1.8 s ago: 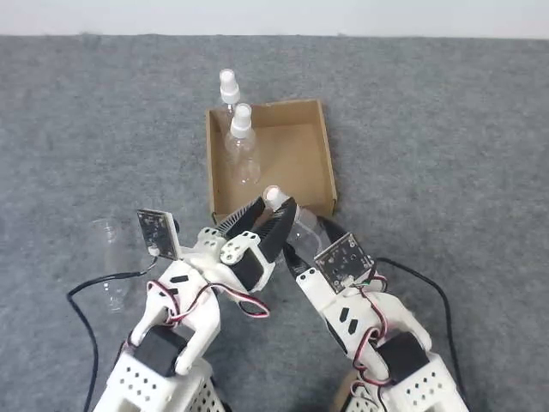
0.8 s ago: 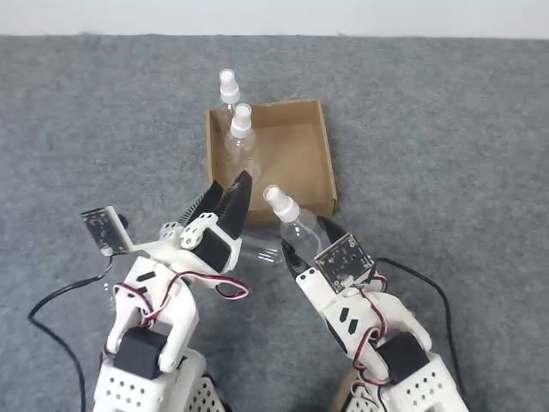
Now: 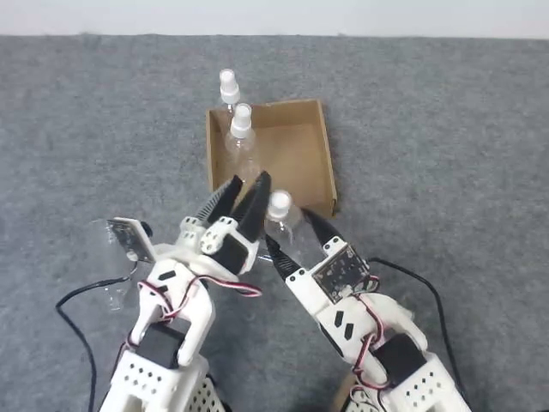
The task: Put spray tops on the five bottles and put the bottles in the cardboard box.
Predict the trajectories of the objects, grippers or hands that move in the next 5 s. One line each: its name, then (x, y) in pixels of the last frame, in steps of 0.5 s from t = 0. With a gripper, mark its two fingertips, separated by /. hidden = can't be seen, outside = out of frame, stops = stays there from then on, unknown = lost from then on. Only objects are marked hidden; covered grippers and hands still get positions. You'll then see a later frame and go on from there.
clear bottle with white spray top: (286, 228) (297, 243) (302, 242) (318, 239) (334, 235) (347, 233) (347, 233) (337, 225) (320, 213) (304, 201) (285, 190)
left gripper: (237, 175)/(266, 171) (260, 186)/(291, 188) (258, 189)/(288, 190) (204, 188)/(232, 181) (150, 186)/(177, 173) (107, 187)/(130, 171) (112, 197)/(121, 190) (114, 200)/(119, 198) (117, 200)/(121, 197) stops
right gripper: (265, 233)/(302, 208) (266, 236)/(302, 209) (277, 239)/(312, 215) (294, 236)/(330, 215) (311, 232)/(348, 215) (324, 229)/(362, 215) (324, 229)/(362, 215) (314, 225)/(352, 206) (296, 218)/(336, 193) (278, 212)/(319, 179) (260, 201)/(302, 170)

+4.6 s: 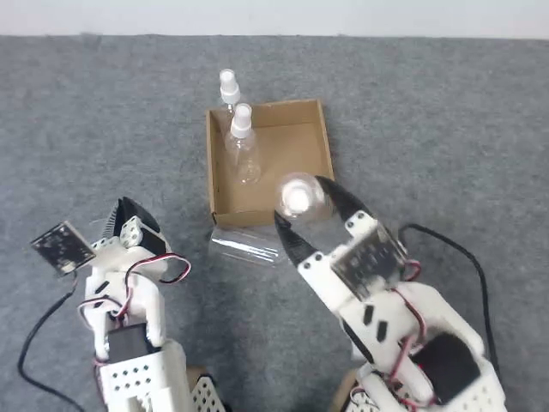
clear bottle with white spray top: (300, 198) (281, 188) (262, 177) (245, 167) (235, 164) (233, 172) (233, 181) (234, 180) (235, 180) (243, 182) (244, 182)
right gripper: (274, 210)/(316, 176) (257, 199)/(298, 168) (239, 188)/(281, 161) (223, 177)/(264, 153) (213, 172)/(254, 151) (213, 181)/(253, 161) (216, 191)/(255, 171) (217, 191)/(255, 171) (218, 191)/(256, 171) (228, 198)/(265, 175) (230, 200)/(280, 169)

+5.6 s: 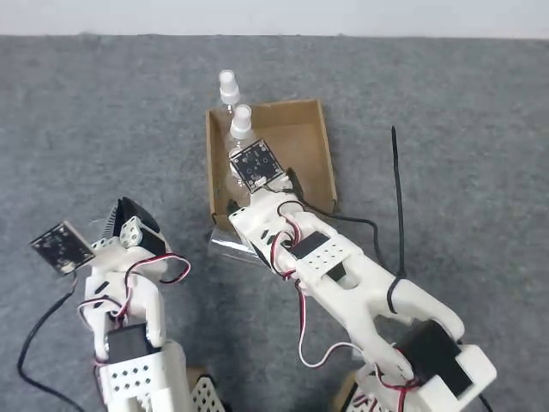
clear bottle without top: (253, 248) (253, 248) (253, 248) (253, 248) (253, 248) (253, 248) (253, 248) (253, 248) (253, 248) (248, 257) (249, 259)
left gripper: (119, 199)/(124, 197) (119, 199)/(124, 197) (119, 199)/(124, 197) (119, 199)/(124, 197) (119, 199)/(124, 197) (116, 200)/(121, 197) (107, 203)/(111, 200) stops
right gripper: (230, 200)/(290, 167) (236, 205)/(306, 170) (246, 211)/(319, 174) (256, 221)/(332, 181) (256, 237)/(330, 196) (241, 264)/(305, 223) (241, 269)/(301, 228) (242, 273)/(294, 233) (250, 276)/(287, 236) (254, 277)/(275, 246) (257, 279)/(277, 249)

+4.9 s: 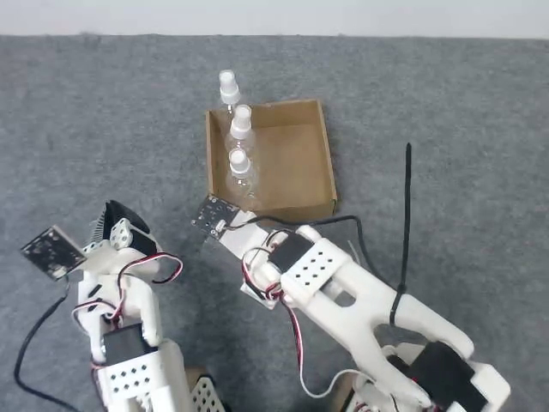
clear bottle without top: (247, 258) (255, 261) hidden hidden hidden hidden (401, 232) (403, 227) (397, 229) (389, 233) (380, 237)
right gripper: (256, 279)/(275, 249) (263, 280)/(281, 249) (292, 276)/(307, 245) (331, 270)/(350, 243) (370, 263)/(394, 240) (394, 259)/(420, 237) (380, 249)/(407, 225) (379, 239)/(409, 221) (373, 240)/(408, 233) (368, 235)/(404, 232) (362, 228)/(398, 227)

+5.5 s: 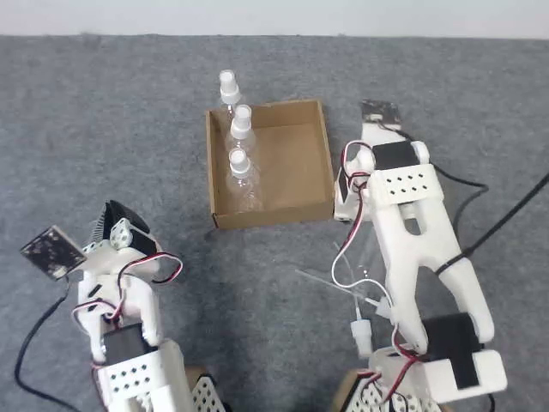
clear bottle without top: (371, 241) (370, 242) (390, 246) (404, 255) (403, 259) (412, 238) hidden hidden hidden hidden hidden
right gripper: (356, 221)/(393, 223) (352, 221)/(390, 217) (376, 225)/(418, 226) (403, 236)/(439, 242) (404, 257)/(431, 255) (409, 249)/(437, 231) (406, 263)/(425, 234) (394, 272)/(404, 234) (387, 275)/(392, 233) stops

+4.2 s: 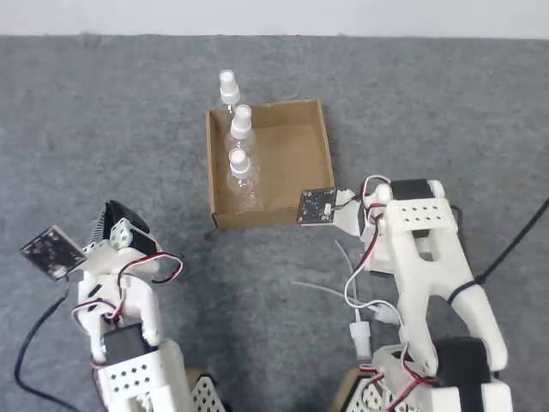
clear bottle without top: hidden hidden hidden hidden (397, 253) (400, 251) (404, 248) (407, 246) hidden hidden (441, 219)
left gripper: (106, 203)/(111, 200) (106, 203)/(111, 200) (106, 203)/(111, 200) (106, 203)/(111, 200) (106, 203)/(111, 200) (106, 203)/(111, 200) (106, 203)/(111, 200) (106, 203)/(111, 200) (106, 203)/(111, 200) (105, 201)/(109, 198) (100, 193)/(105, 190)
right gripper: (386, 275)/(390, 233) (388, 275)/(393, 236) (390, 276)/(395, 238) (388, 271)/(402, 238) (385, 266)/(408, 238) (384, 254)/(413, 234) (383, 241)/(417, 229) (383, 228)/(422, 223) (390, 215)/(431, 213) (400, 205)/(441, 205) (416, 204)/(457, 207)

